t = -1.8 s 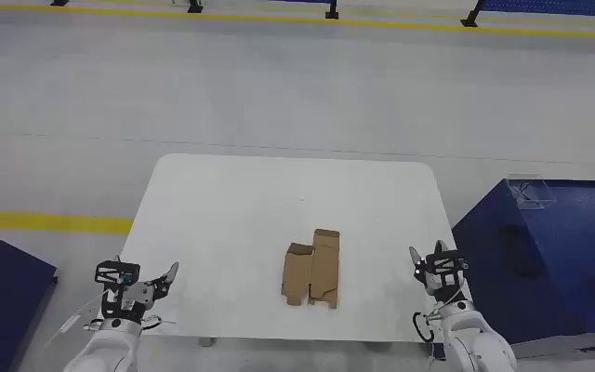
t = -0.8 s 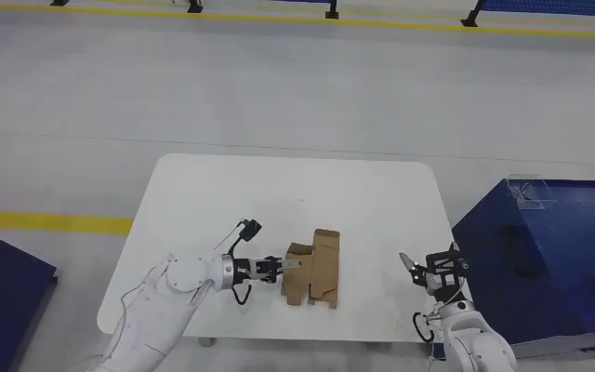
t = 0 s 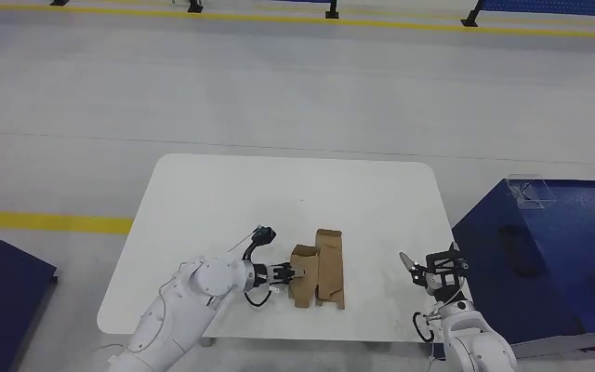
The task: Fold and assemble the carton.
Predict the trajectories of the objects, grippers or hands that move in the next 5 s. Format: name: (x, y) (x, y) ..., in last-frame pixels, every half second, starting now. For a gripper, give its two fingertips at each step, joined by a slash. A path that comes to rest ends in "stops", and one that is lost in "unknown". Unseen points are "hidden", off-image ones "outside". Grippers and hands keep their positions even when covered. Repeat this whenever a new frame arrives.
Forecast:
brown cardboard carton: (319, 272) (313, 266) (303, 262) (302, 260) (309, 265) (312, 268) (309, 265) (297, 257) (300, 246) (287, 239) (286, 248)
robot's left gripper: (295, 273)/(307, 272) (296, 261)/(296, 260) (279, 255)/(279, 255) (279, 254)/(279, 253) (289, 264)/(289, 264) (276, 261)/(275, 251) (236, 261)/(227, 234) stops
robot's right gripper: (397, 255)/(452, 245) (397, 255)/(452, 245) (397, 255)/(452, 245) (376, 245)/(387, 254) (339, 254)/(330, 275) (329, 266)/(329, 266) (333, 255)/(332, 255) (334, 268)/(333, 268) (328, 251)/(327, 251) (299, 254)/(299, 255) (315, 235)/(315, 236)

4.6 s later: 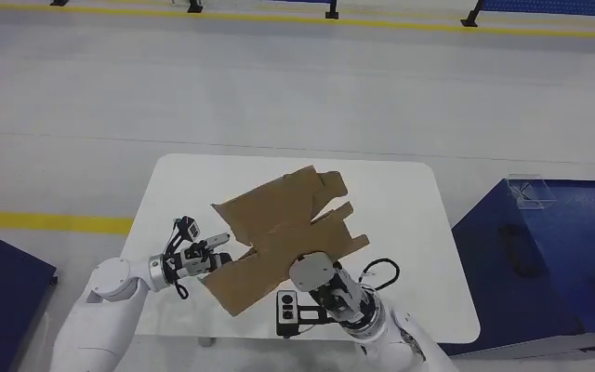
brown cardboard carton: (284, 238) (286, 250) (289, 262) (292, 274) (297, 270) (303, 265) (320, 263) (337, 261) (353, 259) (392, 224) (382, 227)
robot's right gripper: (299, 251)/(299, 252) (326, 227)/(325, 228) (322, 288)/(321, 287) (326, 284)/(326, 283) (345, 230)/(346, 228) (327, 268)/(327, 267) (360, 288)/(361, 287) (377, 275)/(377, 274) (388, 262)/(387, 262) (437, 245)/(435, 245) (366, 250)/(366, 251)

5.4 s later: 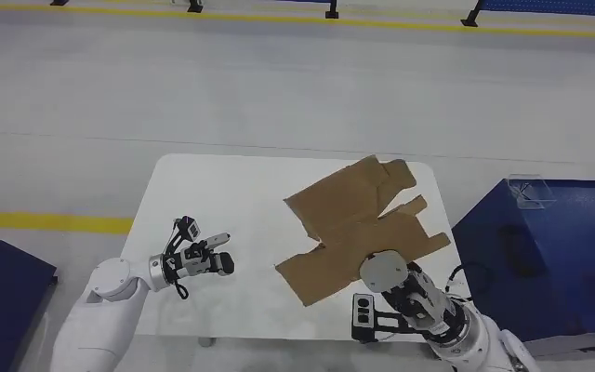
brown cardboard carton: (359, 228) (392, 266) (322, 289) (393, 192) (365, 228) (368, 264) (349, 233) (337, 241) (320, 256) (302, 271) (284, 286)
robot's left gripper: (236, 261)/(227, 234) (236, 261)/(227, 234) (236, 261)/(227, 234) (236, 261)/(227, 234) (236, 261)/(227, 234) (236, 261)/(227, 234) (236, 261)/(227, 234) (236, 261)/(227, 234) (252, 264)/(238, 245) (264, 265)/(261, 261) (264, 276)/(264, 276)
robot's right gripper: (367, 251)/(367, 252) (420, 271)/(419, 271) (355, 296)/(354, 296) (389, 221)/(390, 220) (350, 241)/(350, 240) (383, 250)/(384, 249) (367, 238)/(367, 238) (355, 246)/(355, 246) (308, 274)/(308, 274) (299, 272)/(299, 273) (346, 226)/(326, 264)

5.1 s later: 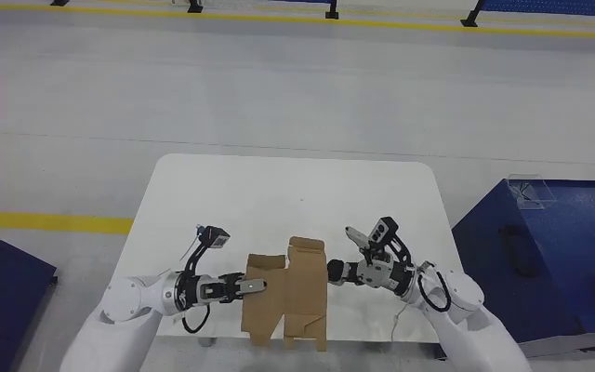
brown cardboard carton: (287, 294) (290, 303) (297, 292) (306, 287) (315, 282) (324, 271) (334, 261) (342, 253) (345, 251) (348, 250) (337, 261)
robot's left gripper: (268, 283)/(267, 283) (270, 294)/(269, 294) (273, 296)/(269, 300) (288, 299)/(274, 339) (306, 321)/outside (301, 313)/(285, 365) (287, 291)/(276, 340) (260, 247)/(287, 318) (224, 226)/(281, 278) (249, 238)/(307, 283) (260, 245)/(312, 284)
robot's right gripper: (349, 227)/(324, 270) (326, 245)/(315, 270) (324, 246)/(324, 247) (338, 239)/(338, 239) (314, 262)/(314, 262) (338, 240)/(338, 240) (342, 236)/(341, 236) (358, 215)/(357, 216) (354, 217)/(354, 218) (338, 220)/(338, 220) (329, 229)/(329, 229)

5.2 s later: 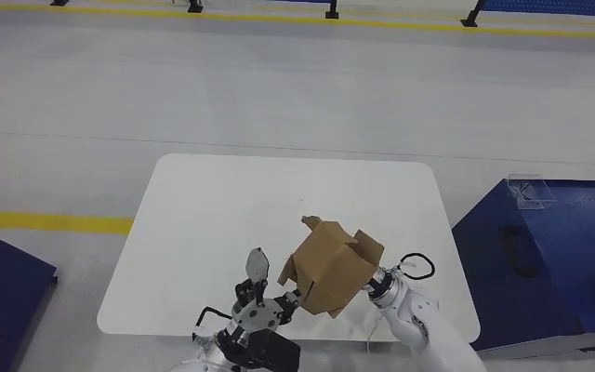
brown cardboard carton: (333, 266) (334, 266) (333, 269) (329, 280) (314, 271) (306, 270) (306, 275) (312, 283) (315, 274) (320, 262) (334, 276)
robot's left gripper: (264, 248)/(314, 284) (274, 253)/(317, 284) (278, 256)/(319, 282) (281, 255)/(318, 277) (299, 263)/(300, 264) (290, 251)/(290, 251) (296, 253)/(297, 254) (300, 259)/(300, 259) (305, 265)/(305, 265) (310, 263)/(310, 262) (323, 279)/(323, 279)
robot's right gripper: (324, 233)/(324, 234) (325, 233)/(324, 234) (322, 234)/(321, 235) (318, 242)/(318, 243) (320, 240)/(313, 252) (377, 205)/(335, 255) (400, 198)/(351, 250) (431, 195)/(372, 238) (436, 198)/(375, 236) (426, 214)/(387, 239) (426, 218)/(382, 247)

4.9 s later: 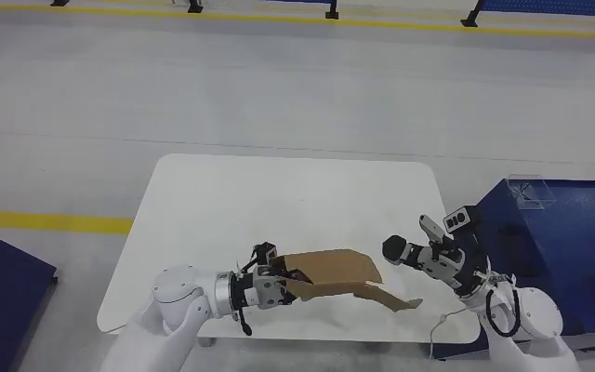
brown cardboard carton: (334, 275) (336, 281) (340, 292) (343, 296) (345, 283) (348, 269) (353, 261) (363, 256) (371, 250) (369, 258) (364, 267)
robot's left gripper: (323, 277)/(323, 277) (322, 279)/(322, 279) (328, 286)/(328, 285) (330, 292)/(330, 291) (329, 293)/(329, 292) (320, 315)/(321, 262) (310, 286)/(298, 235) (310, 289)/(300, 248) (313, 294)/(314, 253) (322, 300)/(329, 258) (326, 306)/(337, 264)
robot's right gripper: (424, 216)/(383, 244) (430, 230)/(376, 268) (423, 236)/(367, 299) (383, 245)/(349, 295) (352, 276)/(352, 276) (368, 248)/(367, 248) (366, 256)/(366, 256) (376, 243)/(375, 243) (382, 249)/(382, 249) (379, 259)/(379, 259) (375, 268)/(375, 268)

